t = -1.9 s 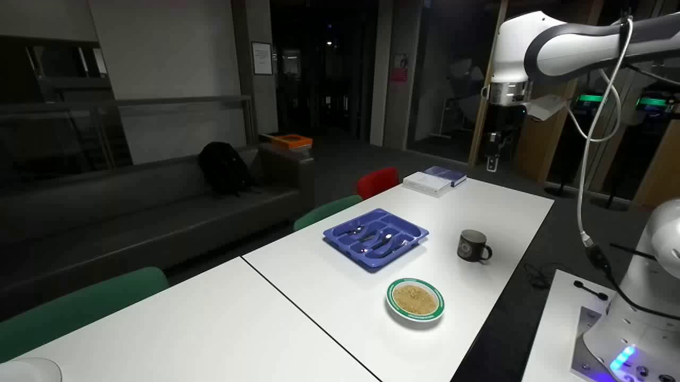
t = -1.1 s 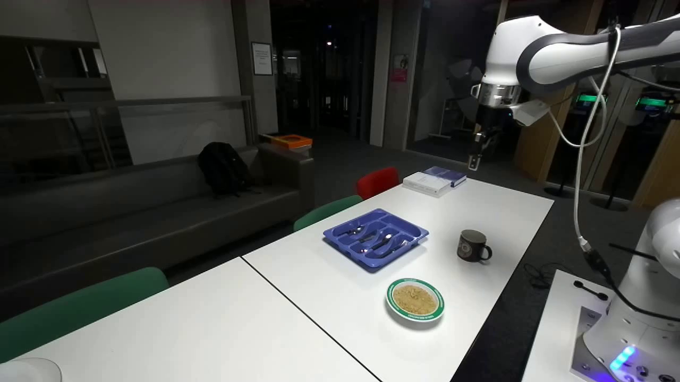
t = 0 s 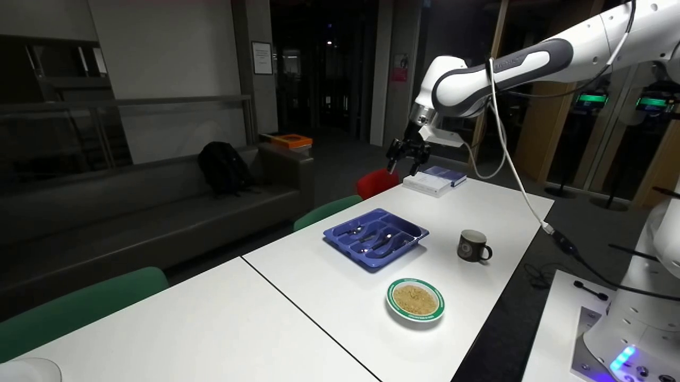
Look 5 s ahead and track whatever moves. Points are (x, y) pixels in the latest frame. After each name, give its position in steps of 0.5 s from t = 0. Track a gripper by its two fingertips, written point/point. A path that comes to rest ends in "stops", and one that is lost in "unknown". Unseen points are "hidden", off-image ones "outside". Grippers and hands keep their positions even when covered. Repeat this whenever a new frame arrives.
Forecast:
gripper: (411, 175)/(390, 172) (412, 176)/(391, 174) (417, 205)/(402, 210) (397, 213)/(381, 217) (390, 211)/(370, 211) (398, 215)/(375, 214) (386, 220)/(364, 214) (384, 234)/(364, 225) (379, 236)/(360, 226) (380, 238)/(361, 229) (382, 240)/(364, 230)

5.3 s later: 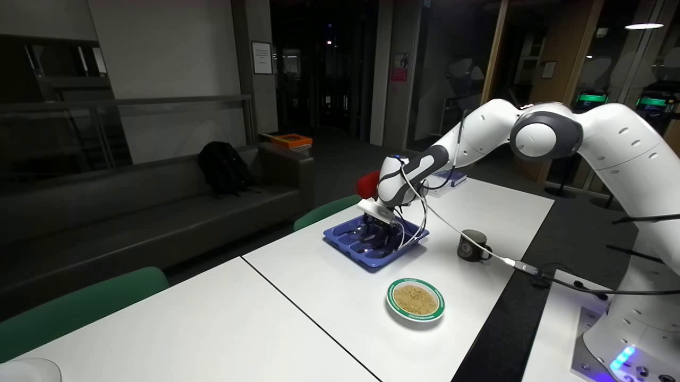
metal spoon: (375, 244) (375, 244) (375, 244) (375, 244) (375, 244) (375, 245) (372, 240) (376, 224) (386, 211) (396, 224) (404, 242)
gripper: (386, 243)/(368, 233) (388, 245)/(370, 235) (388, 247)/(370, 237) (387, 248)/(369, 238) (381, 246)/(371, 240) (377, 245)/(374, 243) (375, 241)/(373, 240) (380, 217)/(377, 215) (394, 199)/(392, 198) (401, 209)/(398, 207) (409, 237)/(406, 236)

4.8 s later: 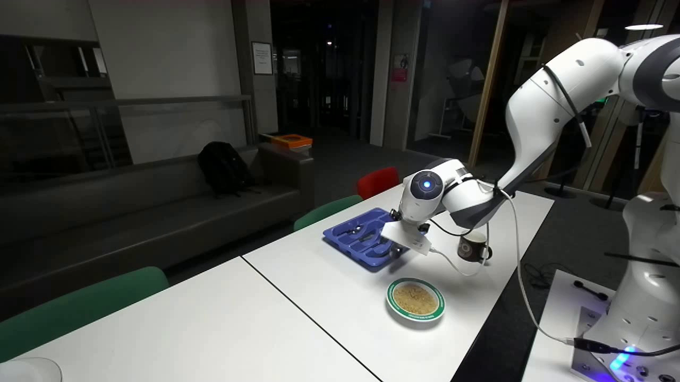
metal spoon: (403, 241) (405, 244) (408, 247) (410, 251) (410, 257) (409, 263) (409, 268) (410, 271) (411, 272) hidden hidden
gripper: (406, 228)/(402, 227) (413, 243)/(410, 242) (413, 240)/(410, 239) (413, 237)/(410, 235) (413, 239)/(410, 238) (411, 249)/(408, 248) (411, 252)/(408, 251) (412, 251)/(409, 250) (414, 250)/(410, 249) (412, 247)/(408, 247) (409, 247)/(405, 246)

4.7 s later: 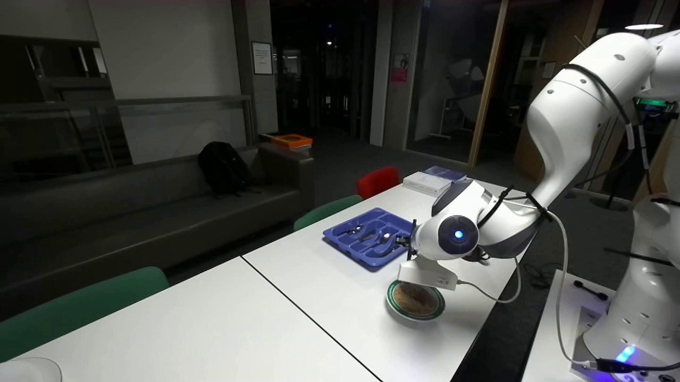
gripper: (411, 246)/(407, 245) (409, 249)/(405, 248) (409, 249)/(405, 249) (409, 251)/(405, 250) (411, 262)/(408, 262) (412, 268)/(408, 268) (409, 273)/(405, 273) stops

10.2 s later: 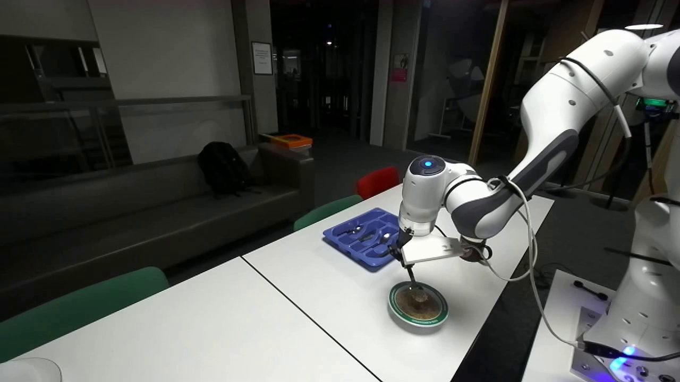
metal spoon: (415, 285) (417, 282) (420, 273) (425, 267) (430, 261) (436, 256) (438, 253) (439, 253) (438, 252) (436, 250) (433, 247)
gripper: (407, 265)/(403, 265) (408, 260)/(404, 261) (413, 254)/(409, 254) (418, 249)/(414, 249) (424, 244)/(420, 244) (432, 240)/(427, 239) (436, 238)/(432, 237) (436, 238)/(432, 238) (436, 238)/(432, 238) (436, 239)/(432, 238) (434, 235)/(429, 233)

